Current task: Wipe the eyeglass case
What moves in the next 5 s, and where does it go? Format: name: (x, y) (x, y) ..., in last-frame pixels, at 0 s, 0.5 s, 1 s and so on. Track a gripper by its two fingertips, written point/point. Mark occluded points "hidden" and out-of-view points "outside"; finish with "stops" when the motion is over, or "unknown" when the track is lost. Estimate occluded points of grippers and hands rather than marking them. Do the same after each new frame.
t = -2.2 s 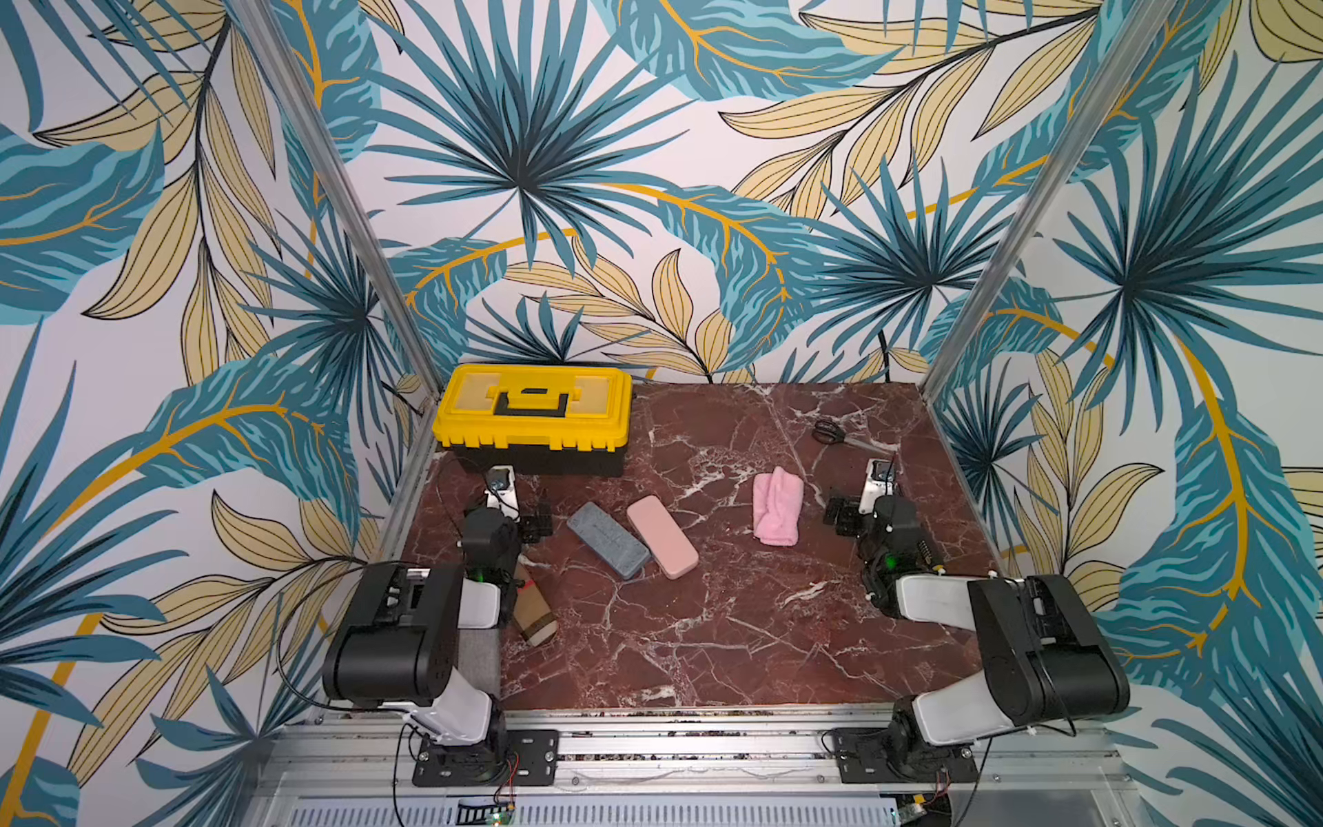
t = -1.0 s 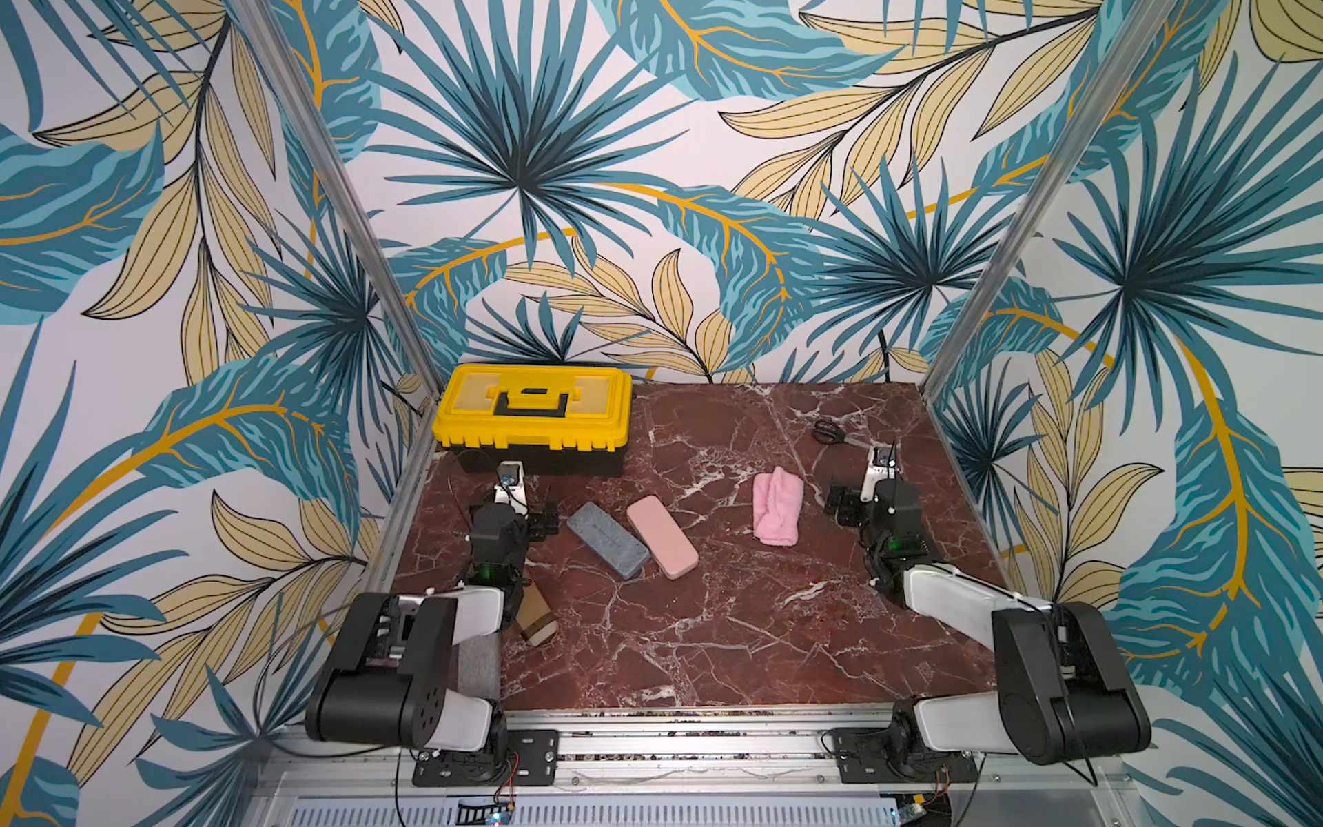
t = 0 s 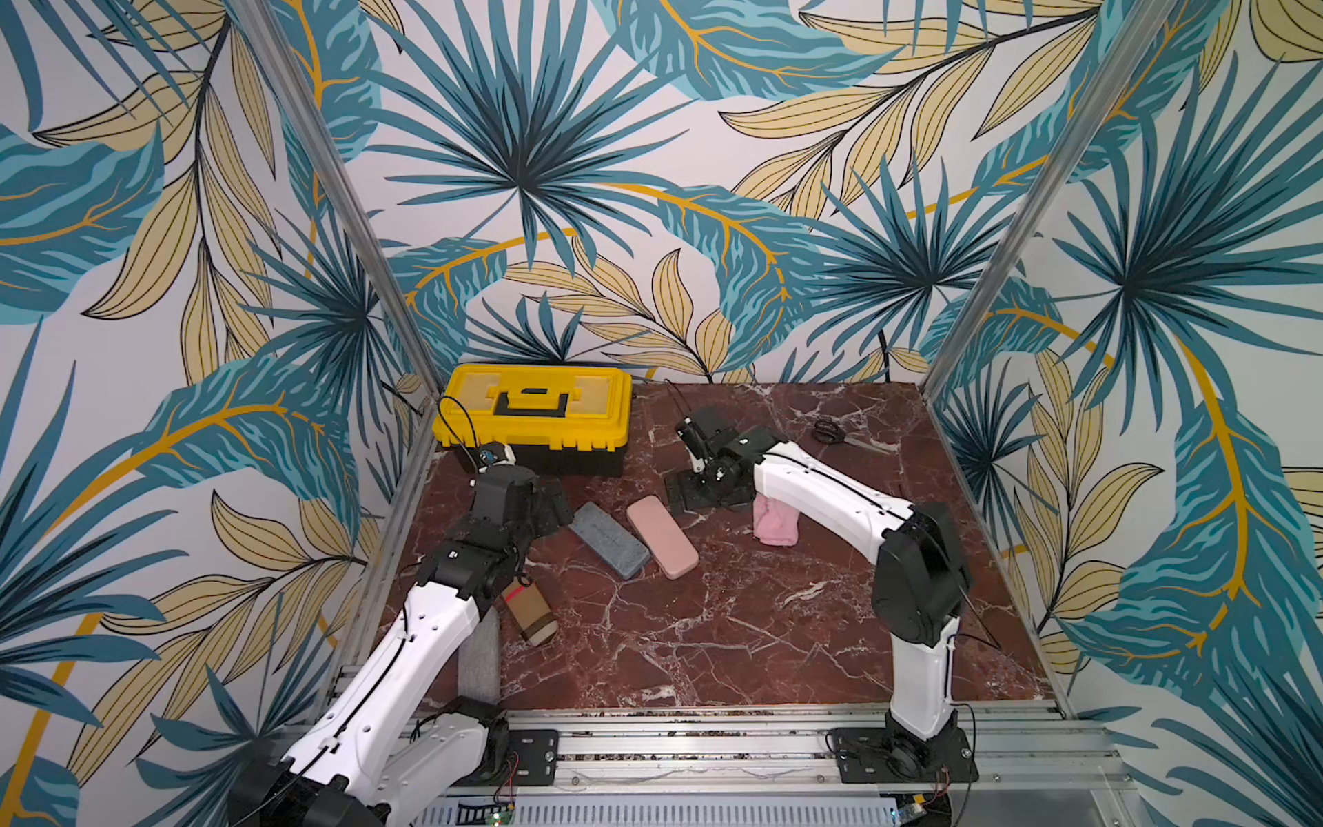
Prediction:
pink eyeglass case: (661, 535) (661, 535) (675, 540) (709, 553) (730, 559) stops
pink cloth: (777, 507) (777, 507) (779, 508) (782, 511) (783, 513) (783, 513) (785, 514) (794, 534) (800, 568) (793, 577) (792, 582)
robot's left gripper: (509, 506)/(560, 488) (504, 507)/(556, 487) (509, 507)/(561, 488) (598, 483)/(652, 484) (636, 491)/(690, 500) (666, 537)/(719, 554) (680, 569)/(728, 593) (694, 561)/(736, 593) (684, 556)/(717, 594) (671, 555)/(706, 595) (668, 556)/(705, 595)
robot's right gripper: (675, 502)/(723, 493) (638, 526)/(683, 510) (654, 530)/(689, 519) (731, 543)/(767, 546) (711, 529)/(752, 551) (785, 483)/(829, 488) (781, 507)/(811, 508) (802, 520)/(805, 520) (795, 574)/(812, 585) (821, 558)/(858, 566) (787, 564)/(825, 560)

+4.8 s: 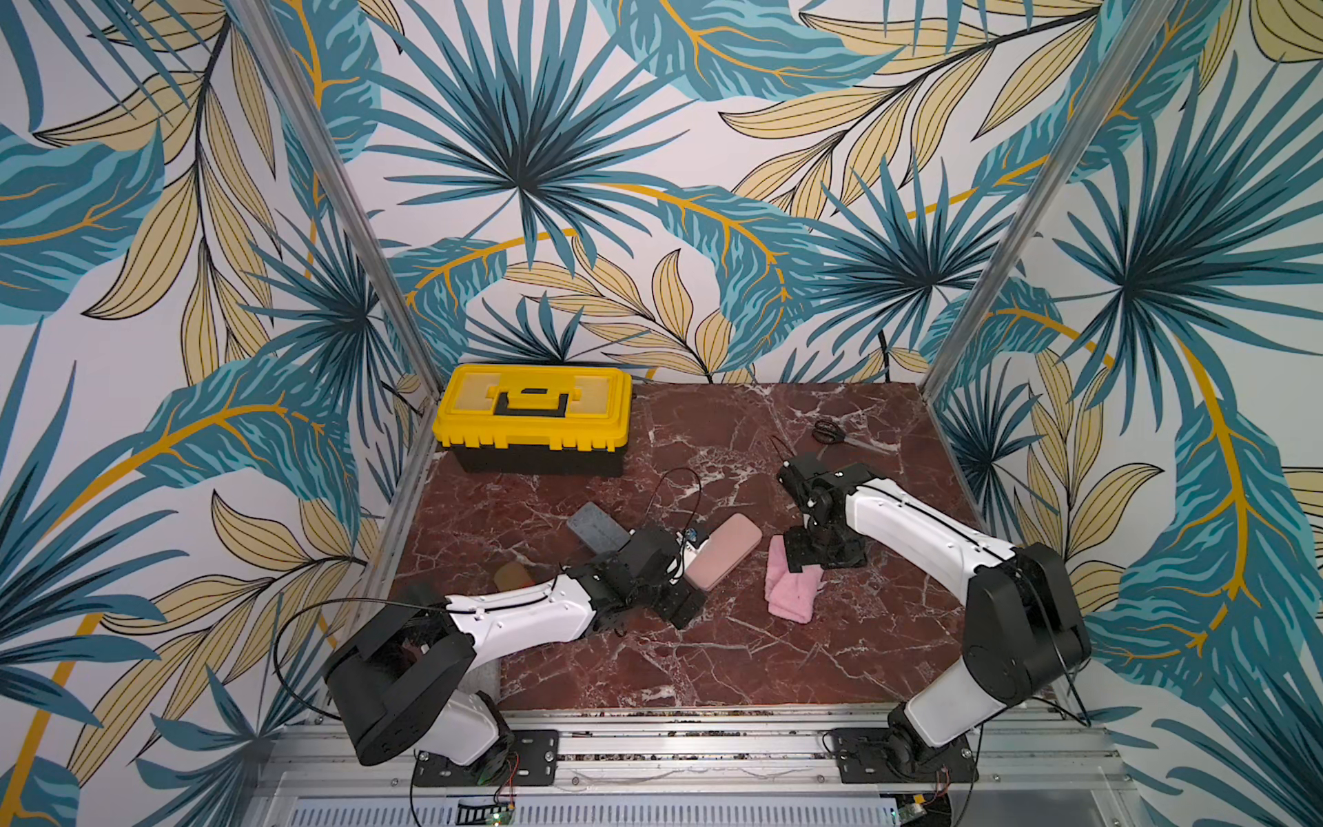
pink eyeglass case: (721, 554) (721, 554) (726, 550) (726, 554) (723, 565) (739, 588) (742, 585) (731, 591) stops
pink cloth: (792, 577) (792, 589) (794, 577) (769, 566) (739, 571) (756, 565) (768, 561) (748, 572) (730, 571) (750, 542) (686, 556)
robot's left gripper: (668, 556)/(705, 596) (670, 559)/(704, 598) (680, 548)/(713, 588) (696, 554)/(716, 583) (699, 568)/(718, 598) (705, 584)/(726, 616) (702, 585)/(723, 616) (695, 585)/(717, 617) (684, 589)/(705, 621) stops
robot's right gripper: (800, 568)/(843, 564) (793, 577)/(806, 577) (802, 558)/(808, 559) (781, 550)/(786, 550) (771, 553)/(776, 554) (748, 558)/(753, 559) (782, 547)/(787, 547) (747, 565)/(752, 566) (735, 559)/(740, 560) (756, 522)/(761, 521) (690, 565)/(695, 565)

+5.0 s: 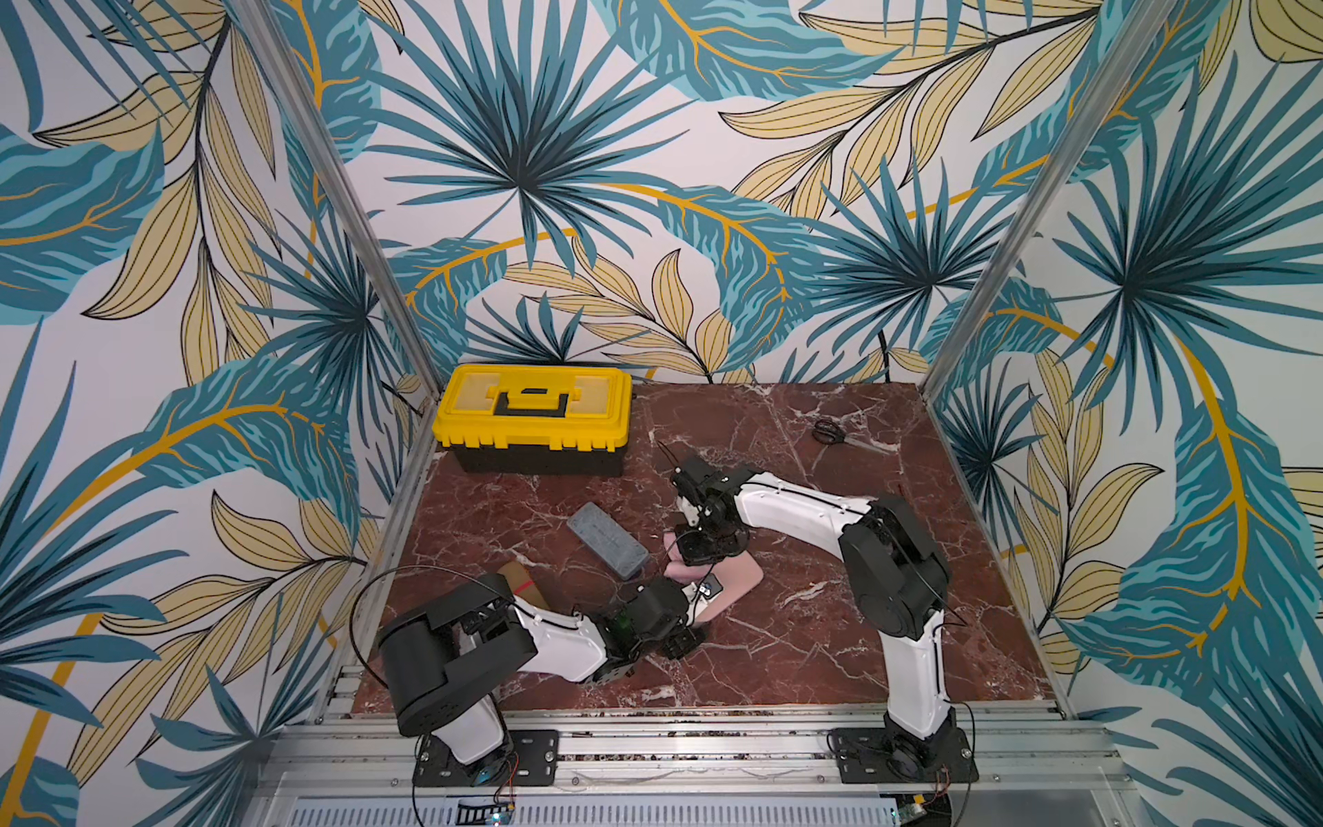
pink eyeglass case: (724, 587) (721, 583) (717, 575) (717, 570) (715, 565) (722, 571) (724, 573) (726, 571) (730, 571) (728, 581) (761, 573)
pink cloth: (686, 556) (721, 552) (760, 557) (763, 562) (757, 555) (743, 554) (736, 550) (738, 542) (746, 544) (773, 569) (761, 542)
robot's left gripper: (684, 588)/(706, 620) (681, 590)/(704, 620) (684, 581)/(709, 607) (685, 583)/(711, 607) (680, 576)/(707, 600) (686, 581)/(711, 607) (686, 582)/(711, 608) (685, 583)/(710, 609) (684, 585)/(709, 612) (690, 599)/(722, 628) (744, 591)/(778, 624)
robot's right gripper: (690, 565)/(695, 564) (760, 539)/(764, 539) (769, 572)/(774, 572) (746, 580)/(751, 582) (756, 547)/(760, 549) (732, 558)/(737, 559) (743, 536)/(748, 536) (747, 526)/(752, 526) (755, 532)/(760, 533) (781, 559)/(786, 560) (740, 520)/(744, 521)

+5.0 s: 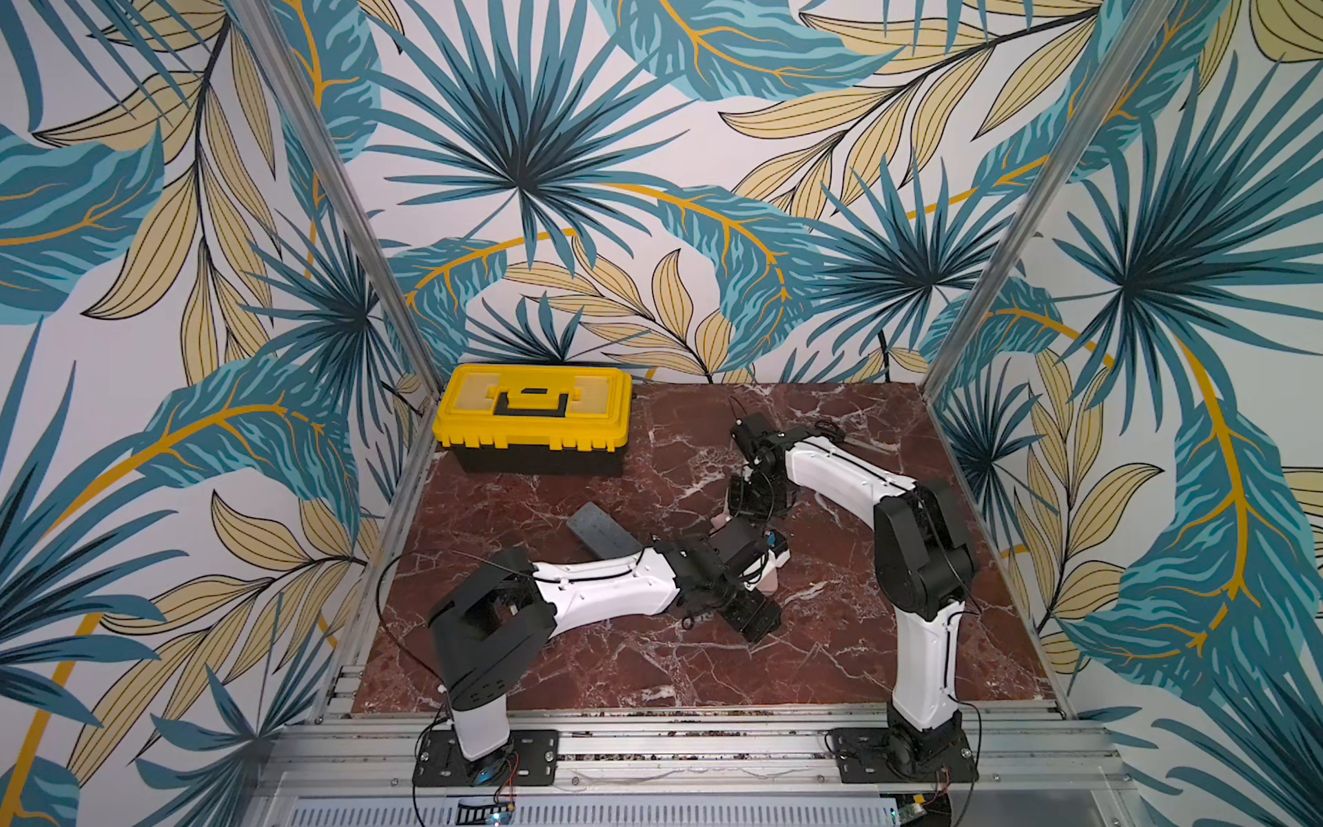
pink eyeglass case: (761, 573) (742, 573) (740, 575) (734, 575) (736, 575) (737, 578) (738, 579) (738, 579) (742, 577) (736, 571) (725, 563)
pink cloth: (761, 542) (788, 568) (794, 575) (757, 583) (781, 573) (773, 566) (766, 551) (740, 529) (739, 534) (764, 555) (749, 588)
robot's left gripper: (744, 591)/(778, 624) (689, 543)/(720, 583) (695, 560)/(716, 600) (698, 570)/(718, 607) (702, 575)/(719, 606) (702, 577)/(721, 608) (699, 577)/(719, 609) (699, 577)/(720, 609) (698, 577)/(719, 608) (691, 572)/(715, 600) (691, 571)/(716, 597)
robot's right gripper: (740, 520)/(744, 521) (798, 541)/(803, 541) (801, 558)/(806, 559) (766, 564)/(771, 565) (789, 555)/(794, 555) (763, 559)/(768, 560) (739, 551)/(744, 552) (748, 513)/(752, 512) (702, 557)/(707, 557) (789, 545)/(793, 545) (741, 584)/(746, 585)

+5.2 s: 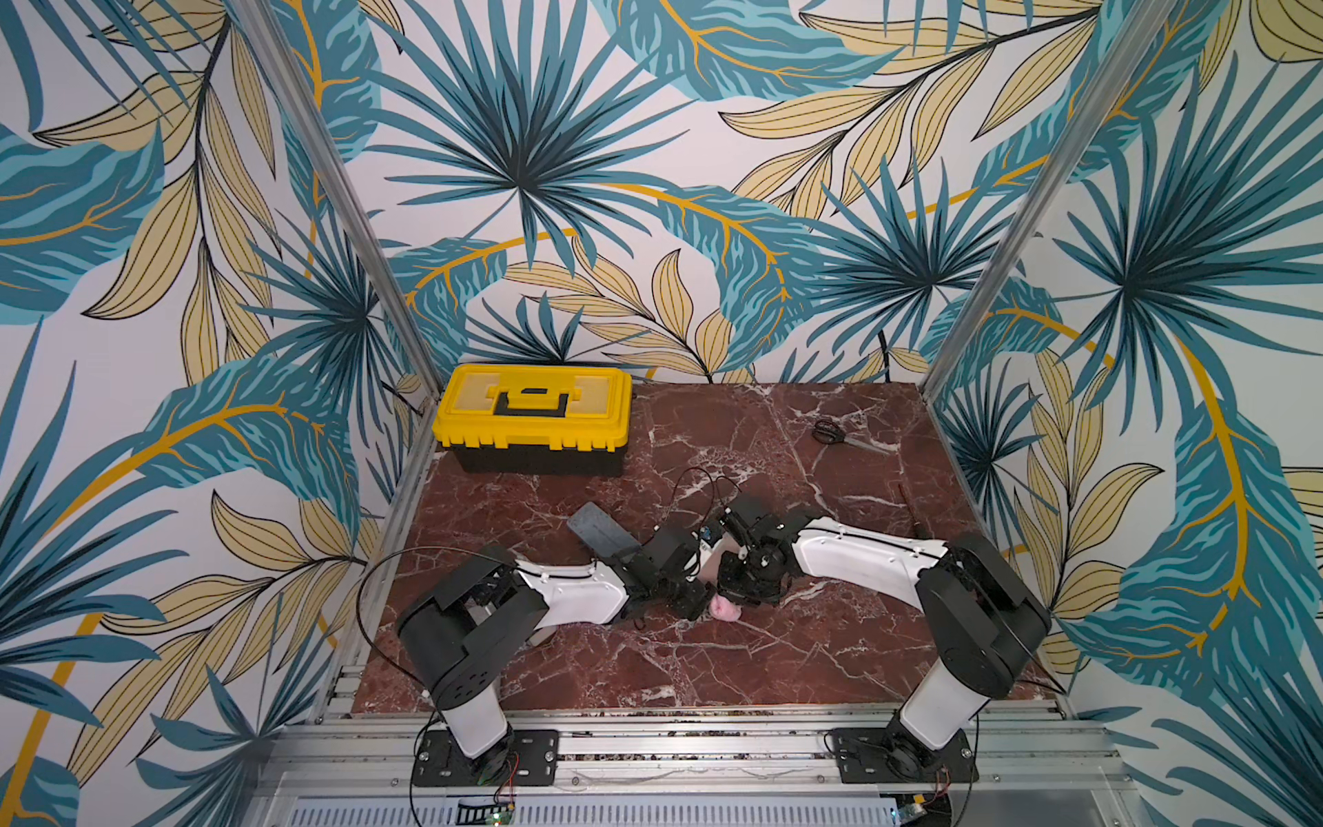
pink eyeglass case: (721, 560) (742, 581) (738, 582) (729, 573) (722, 565) (717, 560) (716, 560) (710, 559) (715, 550) (761, 544) (819, 544)
pink cloth: (728, 602) (787, 578) (779, 573) (733, 604) (719, 618) (719, 607) (733, 545) (724, 578) (737, 561) (807, 479) (869, 478)
robot's left gripper: (692, 572)/(717, 597) (715, 604)/(740, 616) (710, 602)/(732, 597) (708, 597)/(729, 589) (704, 593)/(724, 583) (703, 595)/(723, 585) (703, 597)/(724, 586) (700, 599)/(721, 587) (703, 599)/(727, 589) (747, 566)/(781, 562) (801, 573)/(838, 573)
robot's right gripper: (725, 597)/(729, 599) (805, 548)/(809, 550) (789, 564)/(793, 566) (732, 602)/(736, 605) (744, 539)/(747, 541) (719, 606)/(723, 609) (735, 520)/(738, 523) (721, 591)/(724, 593) (731, 527)/(733, 529) (831, 460)/(835, 462) (886, 467)/(890, 470)

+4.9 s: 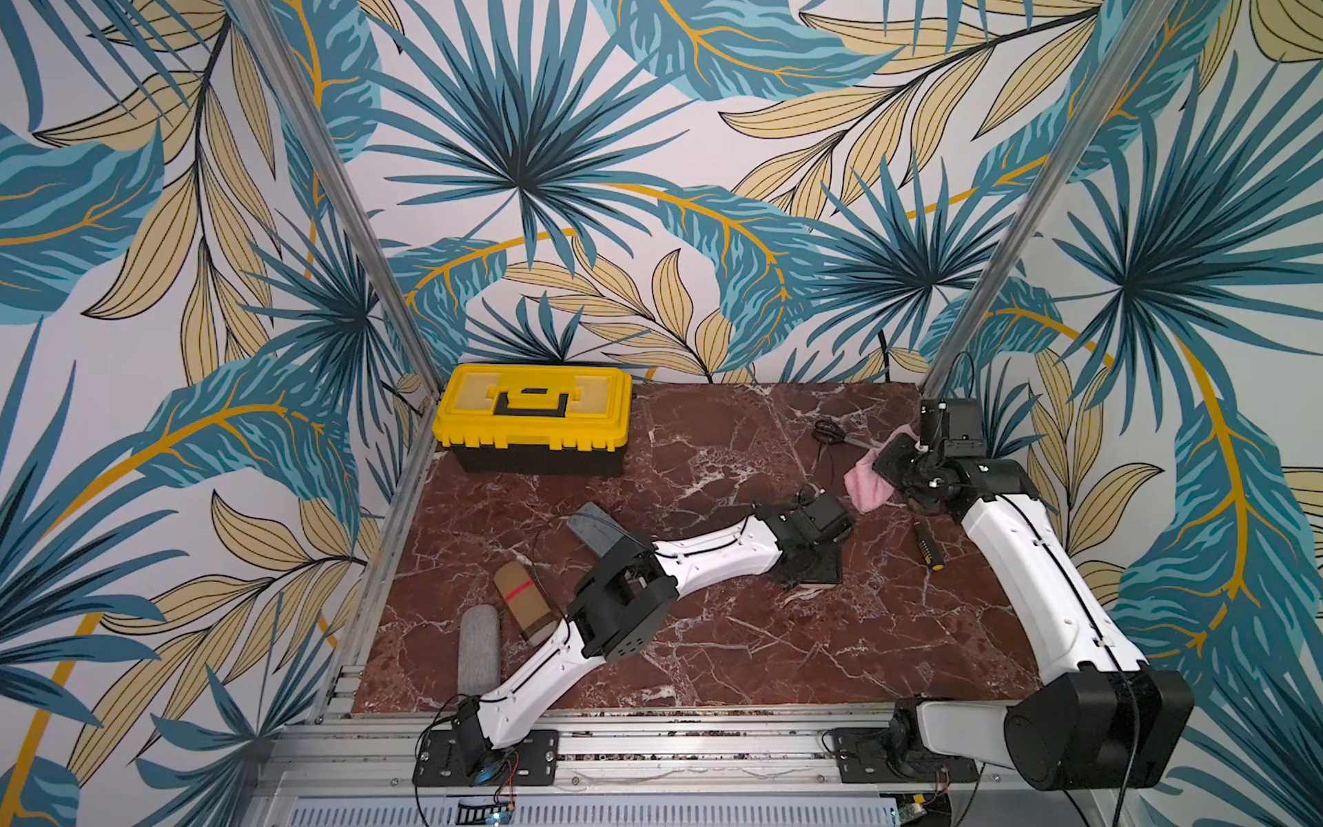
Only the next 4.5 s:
pink eyeglass case: (819, 544) (821, 547) (823, 550) (823, 550) (823, 550) (823, 550) (833, 548) (849, 546) (862, 544) (862, 544)
pink cloth: (870, 476) (862, 483) (838, 491) (771, 530) (757, 536) (760, 549) (760, 557) (756, 562) (747, 566) (720, 563)
blue-grey eyeglass case: (608, 540) (608, 540) (608, 540) (608, 540) (610, 540) (621, 540) (644, 546) (678, 558) (704, 567) (700, 572)
robot's left gripper: (799, 572)/(836, 571) (800, 577)/(845, 574) (725, 537)/(782, 542) (593, 544)/(644, 530) (591, 547)/(639, 529) (595, 554)/(639, 539) (661, 557)/(695, 573) (662, 569)/(699, 605) (681, 563)/(710, 592) (670, 575)/(700, 605)
robot's right gripper: (888, 463)/(892, 467) (879, 473)/(883, 476) (862, 470)/(866, 473) (775, 519)/(779, 521) (765, 520)/(769, 522) (764, 527)/(768, 529) (777, 558)/(781, 559) (820, 553)/(825, 553) (742, 551)/(746, 552) (738, 527)/(743, 528)

